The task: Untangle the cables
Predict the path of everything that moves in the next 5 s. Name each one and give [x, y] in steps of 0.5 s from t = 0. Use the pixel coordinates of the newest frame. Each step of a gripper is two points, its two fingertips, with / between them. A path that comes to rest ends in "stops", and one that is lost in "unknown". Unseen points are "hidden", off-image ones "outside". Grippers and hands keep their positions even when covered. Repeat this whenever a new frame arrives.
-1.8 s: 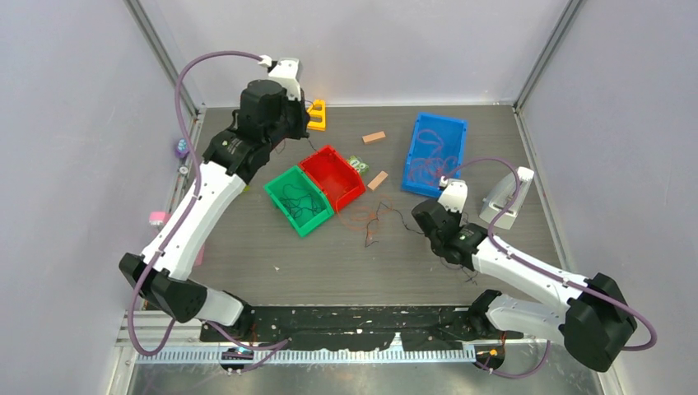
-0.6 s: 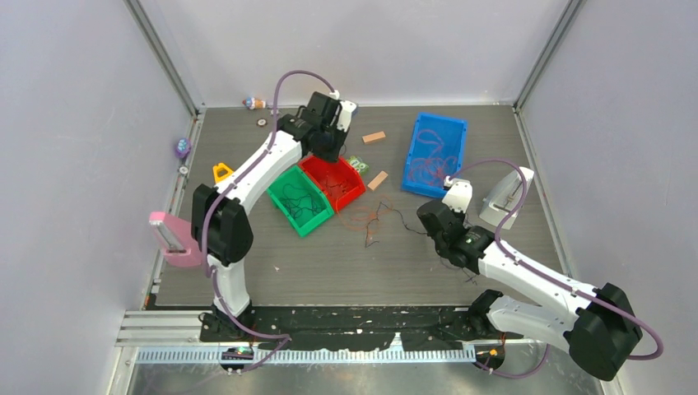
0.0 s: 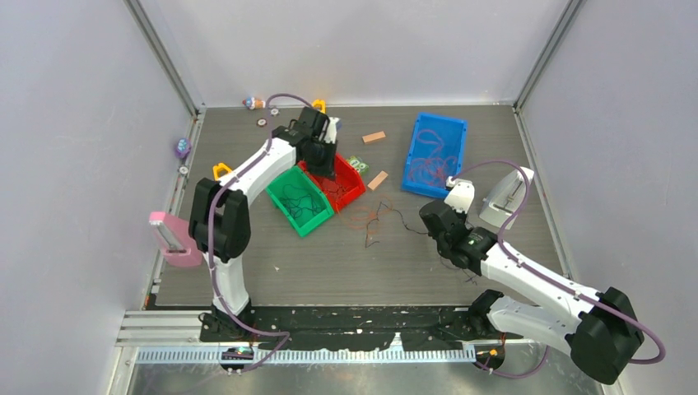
thin orange cable: [363, 220] [363, 220] [363, 220] [363, 220] [363, 220] [363, 220] [363, 220] [365, 220] [369, 220] [383, 222] [401, 224]
thin black cable: [424, 237] [424, 237] [424, 237] [424, 237] [424, 237] [427, 237] [430, 237] [431, 237] [438, 226] [457, 225] [479, 229]
thin purple cable: [459, 260] [459, 260] [459, 260] [459, 260] [459, 260] [459, 260] [459, 260] [459, 260] [458, 243] [483, 237] [516, 235]
robot's left gripper: [334, 178]/[335, 178] [333, 181]/[334, 181] [326, 178]/[337, 179] [318, 162]/[346, 167] [323, 193]/[351, 207] [344, 218]/[368, 237] [363, 221]/[387, 238] [374, 205]/[396, 218] [372, 210]/[390, 221] [355, 205]/[381, 222] [352, 213]/[372, 234]
robot's right gripper: [441, 220]/[442, 220] [441, 221]/[442, 221] [440, 222]/[441, 222] [433, 223]/[436, 223] [418, 220]/[440, 221] [424, 218]/[452, 223] [441, 220]/[466, 231] [441, 226]/[462, 235] [462, 215]/[463, 215] [526, 201]/[527, 202] [532, 209]/[533, 210]

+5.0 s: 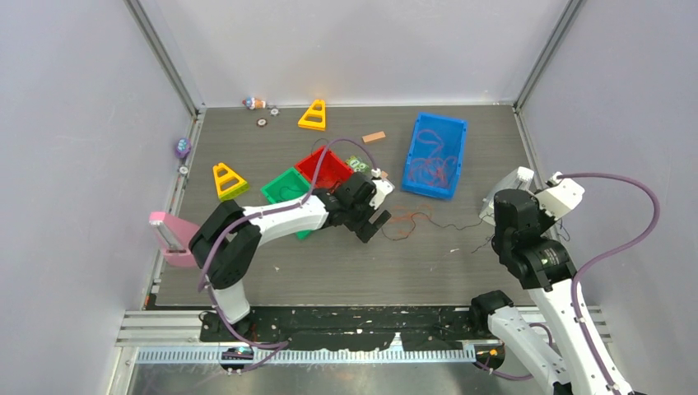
thin orange cable: [401, 224] [403, 224] [405, 224] [395, 220] [371, 208] [361, 209] [342, 215] [345, 217] [353, 219] [360, 221] [361, 233]
thin black cable: [480, 229] [472, 229] [464, 229] [453, 229] [439, 225] [431, 224] [394, 237] [388, 241] [391, 242] stops
thin purple cable: [517, 235] [504, 235] [491, 236] [474, 241] [457, 243] [450, 242] [410, 244] [399, 244] stops
robot's left gripper: [352, 213]/[372, 234] [362, 199]/[368, 229] [369, 204]/[368, 228] [367, 204]/[367, 205] [367, 177]/[368, 179] [322, 162]/[323, 163] [327, 171]/[328, 172] [350, 184]/[351, 185] [368, 185]/[369, 186] [379, 189]/[379, 190] [378, 183]/[381, 186]
robot's right gripper: [531, 209]/[532, 210] [511, 207]/[513, 208] [508, 207]/[510, 208] [493, 211]/[495, 212] [469, 213]/[471, 213] [469, 213]/[471, 213] [413, 223]/[431, 221] [404, 210]/[426, 199] [375, 214]/[390, 193] [351, 216]/[364, 189] [352, 198]/[353, 197]

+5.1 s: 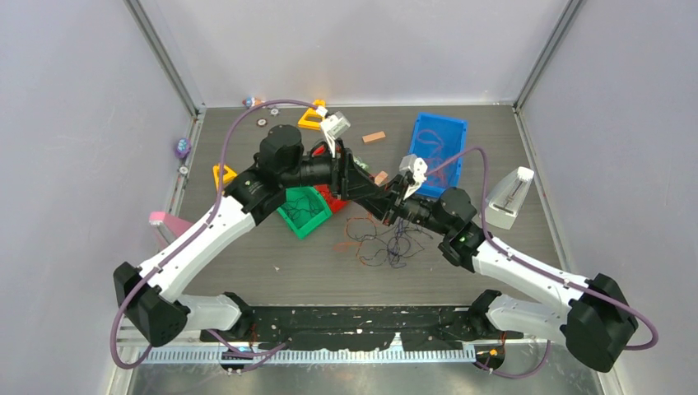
thin orange cable: [361, 235] [385, 215] [402, 193] [400, 182] [411, 168] [430, 160] [449, 156] [469, 138] [448, 175] [413, 219] [406, 233]
thin black cable: [394, 243] [395, 239] [398, 235] [401, 234] [400, 234] [390, 232] [374, 230] [370, 234] [361, 235] [348, 238] [345, 239]
thin purple cable: [399, 244] [399, 244] [400, 242] [400, 242] [399, 243] [392, 242] [376, 241] [368, 243] [356, 244] [344, 246] [341, 248]
robot's left gripper: [373, 180]/[380, 188] [311, 191]/[337, 202] [318, 209]/[342, 221] [351, 207]/[370, 224] [395, 208]/[398, 211] [348, 218]/[349, 218] [324, 234]/[325, 235] [318, 247]/[319, 247] [311, 233]/[312, 234] [298, 221]/[299, 222] [295, 217]/[296, 218]
robot's right gripper: [353, 196]/[354, 195] [385, 177]/[386, 176] [400, 141]/[401, 141] [402, 133]/[403, 133] [405, 128]/[406, 128] [477, 97]/[478, 97] [529, 63]/[531, 64] outside [503, 85]/[504, 85] [449, 196]/[484, 200] [384, 221]/[408, 211]

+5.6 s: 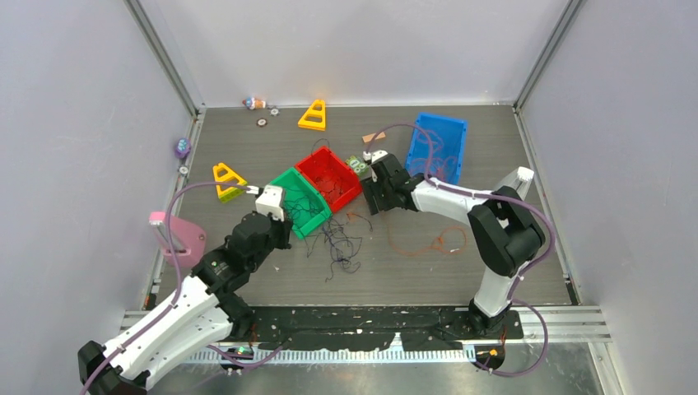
thin orange cable: [408, 235] [412, 232] [425, 235] [436, 237] [437, 239] [428, 238] [423, 232] stops
thin black cable: [342, 239] [340, 238] [338, 238] [336, 239] stops
thin purple cable: [338, 249] [336, 249] [326, 253] [315, 257] stops
robot's left gripper: [290, 221]/[291, 221] [286, 219]/[287, 219] [260, 223]/[262, 223] [258, 224]/[259, 223] [286, 228]/[287, 228] [291, 224]/[292, 225] stops
robot's right gripper: [371, 208]/[389, 200] [379, 205]/[380, 205] [431, 181]/[432, 181] [452, 194]/[453, 195] [455, 220]/[480, 240] [452, 232]/[480, 251] [451, 240]/[457, 244] [426, 224]/[445, 231] [404, 218]/[433, 221] [416, 220]/[445, 226] [430, 223]/[431, 224]

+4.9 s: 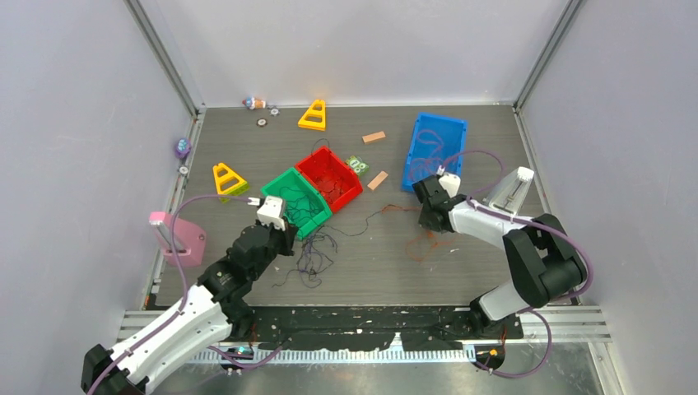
thin orange cable: [419, 235] [454, 213] [480, 180] [485, 137] [474, 97] [445, 120] [435, 156] [433, 166] stops
thin black cable: [330, 240] [319, 248] [311, 255] [312, 256] [312, 256] [312, 256] [313, 256] [321, 256] [347, 253] [374, 243] [373, 237]
thin purple cable: [311, 260] [305, 258] [302, 259] [302, 260] [304, 261] [304, 261] [305, 261] [310, 260] [331, 257] [361, 253] [359, 251]
robot's left gripper: [295, 226]/[296, 226] [272, 221]/[273, 221] [242, 235]/[243, 235] [289, 226]/[290, 226] [304, 228]/[305, 228] [307, 228]/[308, 228] [310, 227]/[311, 227] [318, 225]/[319, 226] [345, 215]/[346, 216] [366, 215]/[366, 216] [361, 204]/[371, 221]
robot's right gripper: [430, 223]/[431, 223] [466, 198]/[467, 198] [513, 166]/[514, 167] [530, 84]/[531, 85] [516, 10]/[517, 11] [466, 50]/[466, 51] [437, 131]/[438, 131] [419, 139]/[447, 144] [374, 214]/[391, 204] [366, 222]/[378, 202] [376, 204]/[376, 204]

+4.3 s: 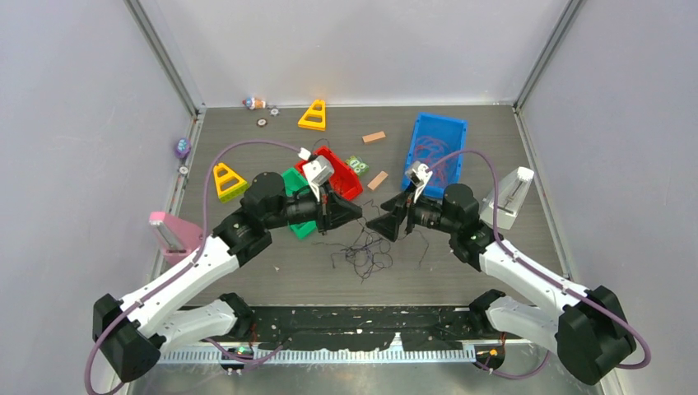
thin black cable: [374, 244] [373, 239] [376, 228] [389, 195] [403, 161] [409, 144] [391, 147] [369, 152] [347, 160] [336, 170] [326, 168]
thin purple cable: [361, 254] [360, 252] [360, 247] [369, 232] [378, 218] [365, 222] [343, 226] [320, 226] [281, 197] stops
robot's left gripper: [362, 212]/[362, 213] [367, 213]/[368, 215] [348, 199]/[365, 221] [355, 201]/[374, 218] [374, 229]/[375, 229] [354, 239]/[355, 240] [337, 230]/[338, 231] [299, 228]/[300, 229] [261, 196]/[262, 196] [246, 190]/[247, 190] [246, 189]/[247, 190]
robot's right gripper: [368, 223]/[381, 205] [370, 211]/[371, 209] [383, 175]/[383, 174] [389, 128]/[390, 127] [421, 84]/[422, 84] [492, 46]/[493, 46] [407, 86]/[408, 86] [371, 103]/[372, 103] [347, 119]/[348, 119] [334, 129]/[334, 129] [317, 118]/[318, 117]

